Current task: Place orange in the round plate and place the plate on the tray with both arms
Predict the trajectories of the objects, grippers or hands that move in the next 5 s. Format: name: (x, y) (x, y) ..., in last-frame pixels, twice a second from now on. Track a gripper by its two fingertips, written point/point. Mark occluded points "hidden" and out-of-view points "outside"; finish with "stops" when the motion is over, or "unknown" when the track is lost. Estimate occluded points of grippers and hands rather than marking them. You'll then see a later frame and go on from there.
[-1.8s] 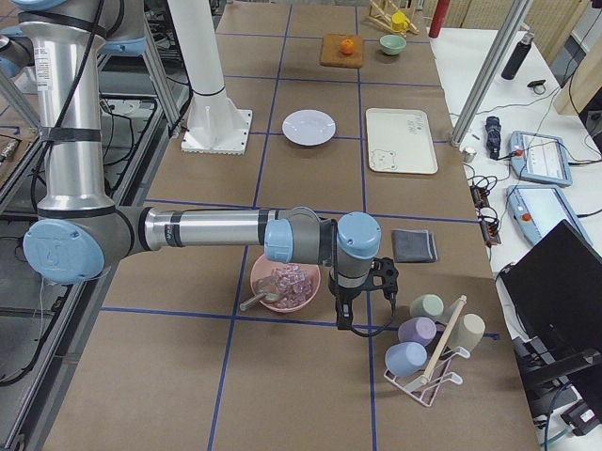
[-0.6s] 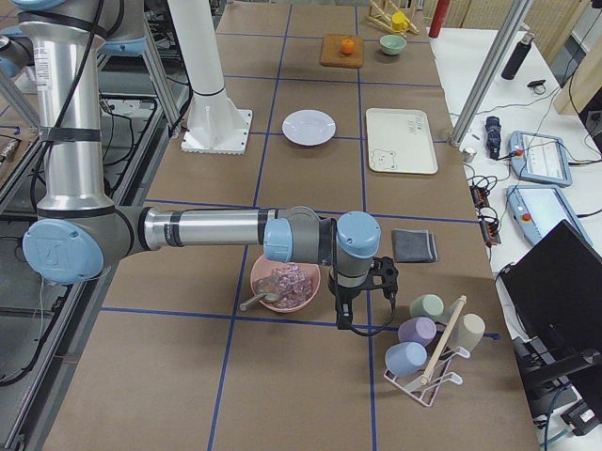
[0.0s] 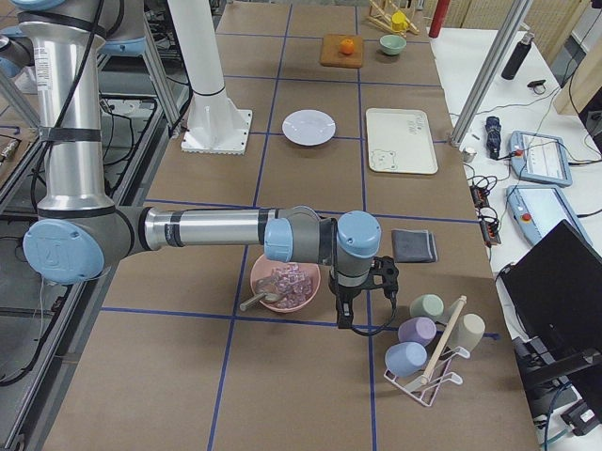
robot's left gripper: outside/(340, 1) outside/(340, 1) outside/(342, 8) (345, 15)/(345, 24) (349, 29)/(349, 36) (351, 37)/(350, 45) (350, 39)/(349, 48) (348, 42)/(347, 51) stops

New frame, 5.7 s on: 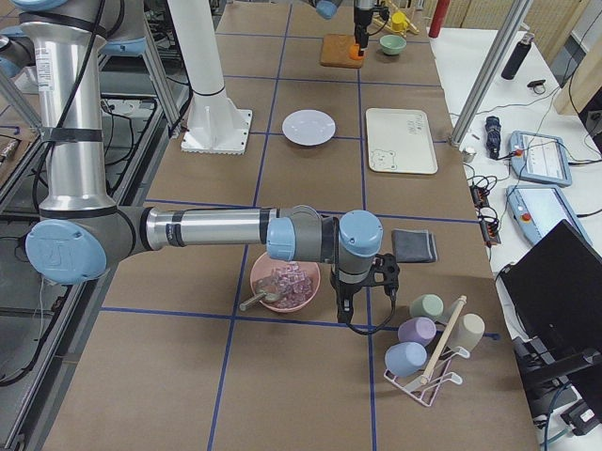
orange: (357, 52) (340, 78) (323, 105) (312, 121) (309, 126) (309, 126) (309, 126) hidden hidden hidden hidden
robot's left gripper: (355, 52)/(358, 58) (335, 80)/(340, 87) (320, 108)/(324, 117) (312, 117)/(316, 126) (314, 107)/(318, 117) (340, 77)/(343, 86) (352, 62)/(354, 71) (363, 40)/(363, 50) (369, 23)/(369, 34) (372, 15)/(373, 25) (373, 12)/(374, 23)
robot's right gripper: (341, 282)/(342, 315) (342, 281)/(342, 314) (343, 278)/(344, 311) (343, 277)/(344, 310) (345, 274)/(346, 307) (335, 264)/(337, 296) (327, 230)/(331, 261) (346, 168)/(349, 197) (356, 130)/(357, 155) (343, 126)/(340, 148) (335, 128)/(331, 150)

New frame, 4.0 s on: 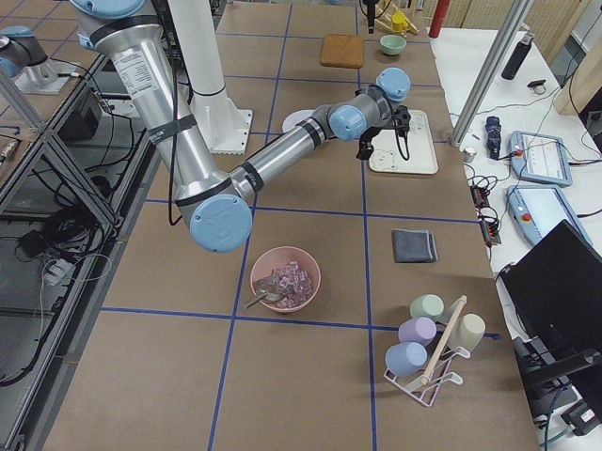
robot's left gripper: (369, 23)/(369, 34) (372, 15)/(373, 25) stops
robot's right gripper: (356, 130)/(357, 154) (343, 126)/(339, 148) (335, 128)/(331, 150) (330, 129)/(325, 151) (321, 125)/(317, 147) (315, 128)/(311, 149) (314, 129)/(310, 150) (312, 128)/(308, 148) (311, 125)/(307, 146) (310, 125)/(306, 146) (312, 123)/(308, 139)

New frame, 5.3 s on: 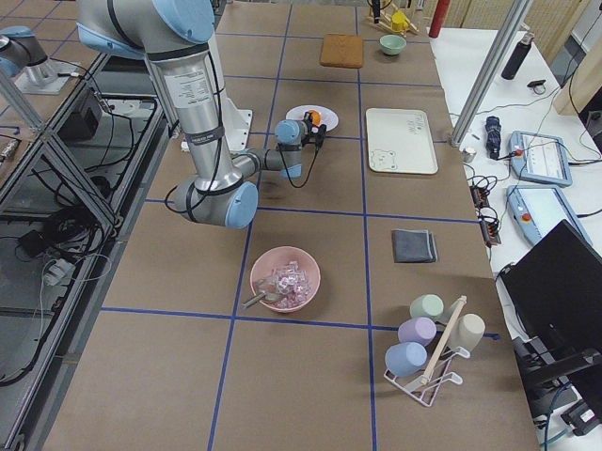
orange: (312, 118) (333, 109) (353, 101) (378, 103) (395, 115) (406, 129) stops
white round plate: (312, 119) (329, 110) (346, 101) (371, 104) (388, 115) (399, 130) stops
robot's left gripper: (372, 14)/(373, 24) (371, 14)/(372, 25) (371, 13)/(372, 24) (371, 13)/(373, 24) (371, 14)/(373, 25) (371, 14)/(373, 25) (371, 13)/(373, 25) (371, 13)/(373, 25) (368, 14)/(368, 25) (358, 9)/(357, 18) outside/(339, 3)
robot's right gripper: (312, 125)/(310, 133) (313, 119)/(313, 121) (328, 110)/(328, 112) (366, 111)/(365, 113) (389, 123)/(387, 125) (389, 133)/(388, 135) (386, 140)/(379, 151) (378, 150)/(369, 169) (370, 187)/(365, 210) (350, 254)/(354, 283) (332, 282)/(338, 314)

